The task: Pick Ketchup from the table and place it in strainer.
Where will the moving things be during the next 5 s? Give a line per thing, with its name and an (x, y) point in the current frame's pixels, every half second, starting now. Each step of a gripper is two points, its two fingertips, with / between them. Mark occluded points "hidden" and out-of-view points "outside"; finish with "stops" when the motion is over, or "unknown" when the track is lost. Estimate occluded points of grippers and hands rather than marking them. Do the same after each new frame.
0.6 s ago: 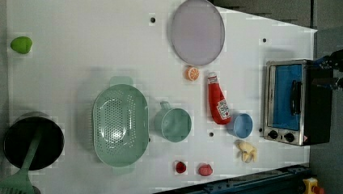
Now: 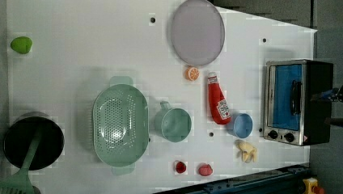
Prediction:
red ketchup bottle: (218, 102) (218, 102) (218, 102) (218, 102) (218, 102) (217, 103) (220, 101) (251, 96) (257, 95) (205, 109) (162, 122)
black robot gripper: (311, 99)/(315, 97) (277, 109)/(282, 108) (248, 116)/(254, 115) (232, 112)/(241, 111) (216, 108)/(227, 107) (209, 107)/(221, 106) (214, 104)/(223, 104) (243, 100)/(251, 99) (247, 100)/(256, 100) (194, 116)/(204, 115) (155, 125)/(167, 124)

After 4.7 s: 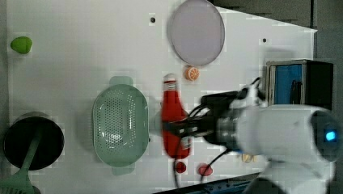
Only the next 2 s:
red ketchup bottle: (174, 120) (152, 123) (129, 126) (117, 128) (117, 128)
black robot gripper: (162, 126)/(174, 125) (150, 125)/(161, 124) (137, 123)/(149, 123) (162, 98)/(173, 99) (247, 66)/(260, 75)

